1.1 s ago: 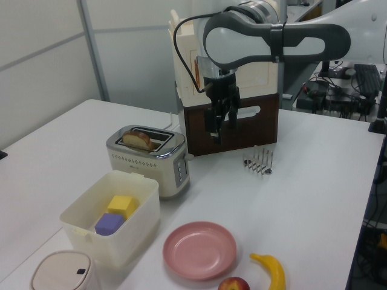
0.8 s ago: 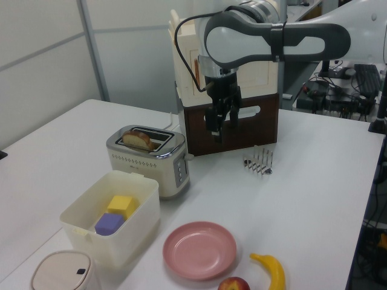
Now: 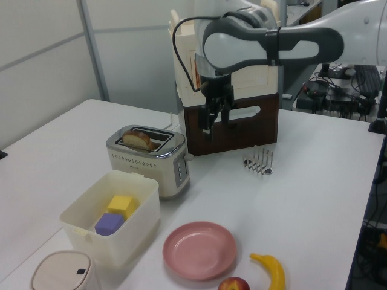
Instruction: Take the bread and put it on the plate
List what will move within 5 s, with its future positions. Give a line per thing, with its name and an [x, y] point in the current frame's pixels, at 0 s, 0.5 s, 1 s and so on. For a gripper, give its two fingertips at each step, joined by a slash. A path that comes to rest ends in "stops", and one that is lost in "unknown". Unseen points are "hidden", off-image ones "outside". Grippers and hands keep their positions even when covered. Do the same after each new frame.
slice of bread: [139, 151] [139, 151] [139, 151] [139, 151] [139, 150] [136, 140] [128, 111] [128, 106] [157, 155] [188, 199] [203, 231]
gripper: [224, 124]/[209, 139] [196, 126]/[181, 141] [176, 130]/[160, 145] [160, 134]/[146, 146] [151, 138]/[147, 142] [146, 129]/[144, 131] [137, 99]/[136, 100] [137, 92]/[135, 93] [160, 136]/[158, 138] [188, 177]/[187, 179] [198, 206]/[198, 209]

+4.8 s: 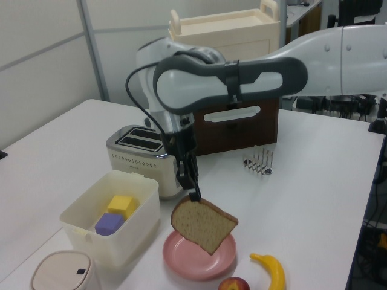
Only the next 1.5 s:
slice of bread: [203, 224] [205, 242] [209, 244] [209, 244]
gripper: [196, 197]/[196, 199] [198, 214]/[195, 227] [201, 188]/[196, 208] [212, 145]/[200, 164]

